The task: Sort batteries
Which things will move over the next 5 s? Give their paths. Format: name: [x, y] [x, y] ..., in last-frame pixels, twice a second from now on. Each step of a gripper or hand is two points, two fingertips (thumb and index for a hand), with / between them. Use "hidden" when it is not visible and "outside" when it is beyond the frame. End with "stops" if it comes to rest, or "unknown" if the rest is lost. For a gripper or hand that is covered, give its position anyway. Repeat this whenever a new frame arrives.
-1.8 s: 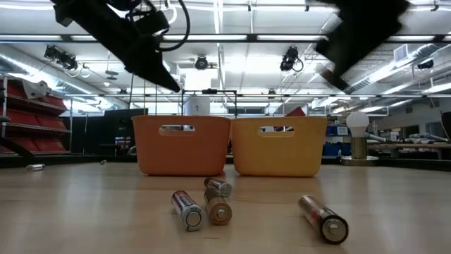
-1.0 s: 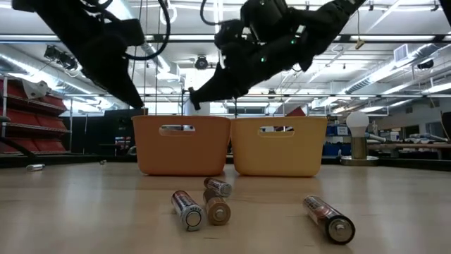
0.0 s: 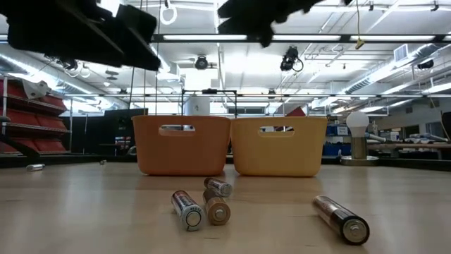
silver and black battery: [187, 210] [187, 210] [188, 210] [188, 210] [183, 210] stops
copper-top battery: [216, 207] [216, 207] [217, 207] [217, 207] [222, 206] [228, 206] [232, 206] [245, 207] [254, 203] [241, 195] hidden
robot's left gripper: [156, 65]/[123, 60] [202, 94]/[180, 78] [229, 88]/[189, 68] [248, 158]/[222, 159] [227, 202]/[200, 213] [235, 191]/[209, 202] [252, 169]/[215, 181] [282, 220]/[245, 239] [268, 237]/[266, 238] [266, 129]/[264, 128] [212, 81]/[211, 81]
robot's right gripper: [218, 13]/[218, 27] outside/[260, 12] [264, 12]/[268, 23] outside/[289, 0] outside/[292, 1] outside/[288, 5] outside/[288, 5] outside/[288, 4] outside/[289, 4] [305, 7]/[304, 18] [315, 50]/[316, 59]

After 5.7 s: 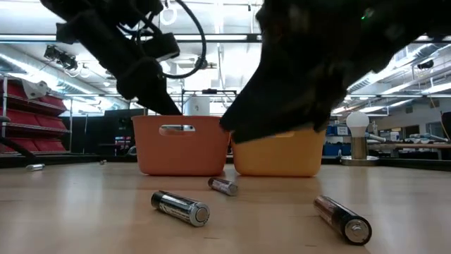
silver and black battery: [223, 186] [227, 186] [231, 184] [232, 183] [249, 134] [264, 72] [276, 92] hidden hidden hidden hidden
robot's left gripper: [183, 120]/[184, 121] [191, 108]/[195, 108] [192, 106]/[196, 105] [196, 95]/[200, 91] [180, 61]/[181, 50] [143, 38]/[124, 17] [130, 72]/[99, 55] [127, 61]/[86, 36] [131, 59]/[91, 34] [151, 61]/[127, 46] [162, 31]/[139, 3]
robot's right gripper: [222, 128]/[233, 138] [216, 181]/[234, 183] [247, 205]/[255, 199] [260, 214]/[260, 209] [249, 112]/[249, 113] [284, 73]/[284, 73] [284, 91]/[286, 91] [282, 91]/[287, 91] [278, 52]/[280, 59] [282, 31]/[281, 42] [283, 21]/[282, 33]

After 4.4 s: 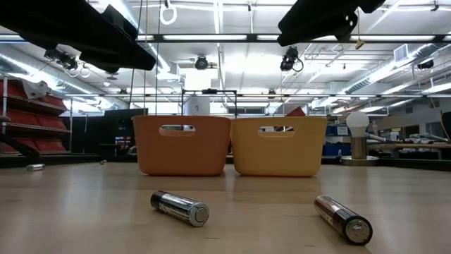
black, silver and red battery: [343, 219] [343, 219] [343, 219] [343, 219] [341, 219] [342, 219] [343, 219] [312, 232] [282, 231] [276, 228] [276, 200]
robot's left gripper: [150, 62]/[127, 46] [161, 34]/[138, 8] [169, 81]/[140, 62] [189, 88]/[156, 63] [205, 93]/[181, 77] [215, 86]/[196, 69] [210, 87]/[188, 71] [207, 94]/[185, 79] [203, 100]/[178, 87] [198, 113]/[173, 102] [197, 115]/[173, 102]
robot's right gripper: [282, 31]/[281, 41] [282, 27]/[282, 38] [309, 3]/[300, 20] outside/[333, 8] [373, 69]/[334, 87] [368, 64]/[310, 80] [348, 170]/[303, 161] outside/[309, 235] [318, 234]/[277, 217] outside/[272, 244] [280, 185]/[277, 185]

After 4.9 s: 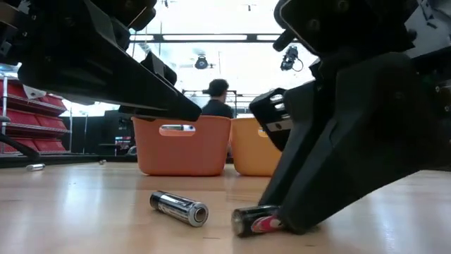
black, silver and red battery: [274, 219] [285, 124] hidden hidden hidden hidden hidden hidden hidden hidden hidden
hand on the right: outside outside outside outside outside outside outside [116, 129]/[114, 133] [33, 130]/[31, 134] outside outside
robot's left gripper: [197, 115]/[173, 102] [197, 115]/[173, 102] [197, 114]/[173, 102] [171, 66]/[155, 54] [193, 69]/[191, 68] [208, 84]/[208, 83] [208, 82]/[210, 80] [208, 90]/[211, 86] [208, 91]/[211, 88] [209, 91]/[211, 86] [204, 86]/[209, 83]
robot's right gripper: [282, 222]/[277, 220] [287, 123]/[285, 123] [287, 69]/[287, 69] [288, 98]/[288, 98] [278, 109]/[278, 108] [273, 115]/[273, 115] [280, 116]/[280, 116] [278, 113]/[277, 114] [283, 115]/[282, 116] [278, 117]/[278, 118] [277, 115]/[275, 120]

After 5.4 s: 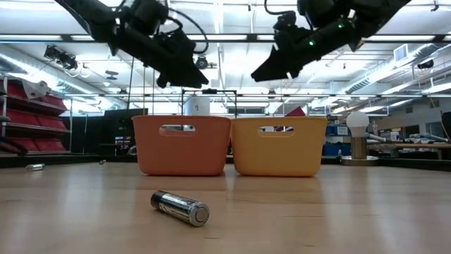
robot's left gripper: [203, 87]/[209, 83] [204, 111]/[211, 107] [208, 126]/[215, 124] [202, 143]/[208, 141] [201, 157]/[208, 156] [203, 167]/[209, 166] [209, 161]/[210, 161] [229, 118]/[229, 118] [251, 98]/[251, 98] [259, 103]/[259, 103] [267, 131]/[264, 130]
robot's right gripper: [251, 76]/[254, 79] [254, 74]/[259, 76] [267, 92]/[272, 92] [277, 97]/[282, 97] [280, 96]/[284, 96] [284, 105]/[288, 104] [288, 107]/[292, 106] [298, 108]/[302, 107] [298, 106]/[304, 107] [284, 105]/[288, 109] [291, 120]/[296, 123]

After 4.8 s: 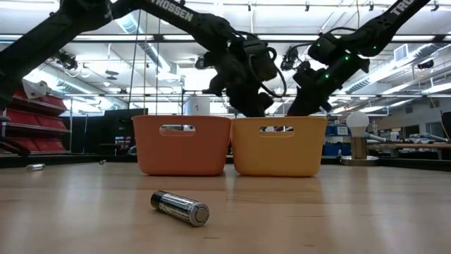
silver-tipped dark battery: [103, 162] [103, 162] [103, 162] [103, 162] [103, 162] [103, 162] [103, 162] [103, 162] [123, 147] [149, 128] [175, 110]
robot's left gripper: [266, 127]/[265, 126] [254, 135]/[251, 132] [224, 98]/[223, 94] [188, 89]/[190, 88] [121, 138]/[129, 139] [100, 146]/[111, 148] [97, 156]/[109, 157] [98, 156]/[110, 157] [94, 169]/[103, 170] [100, 165]/[101, 165] [161, 120]/[162, 119]
robot's right gripper: [287, 114]/[291, 118] [289, 119]/[294, 122] [278, 111]/[283, 114] [284, 125]/[288, 128] [281, 120]/[283, 123] [274, 104]/[276, 109] [275, 108]/[277, 112] [275, 108]/[277, 113] [279, 113]/[280, 117] [279, 113]/[280, 117] [276, 109]/[279, 114]

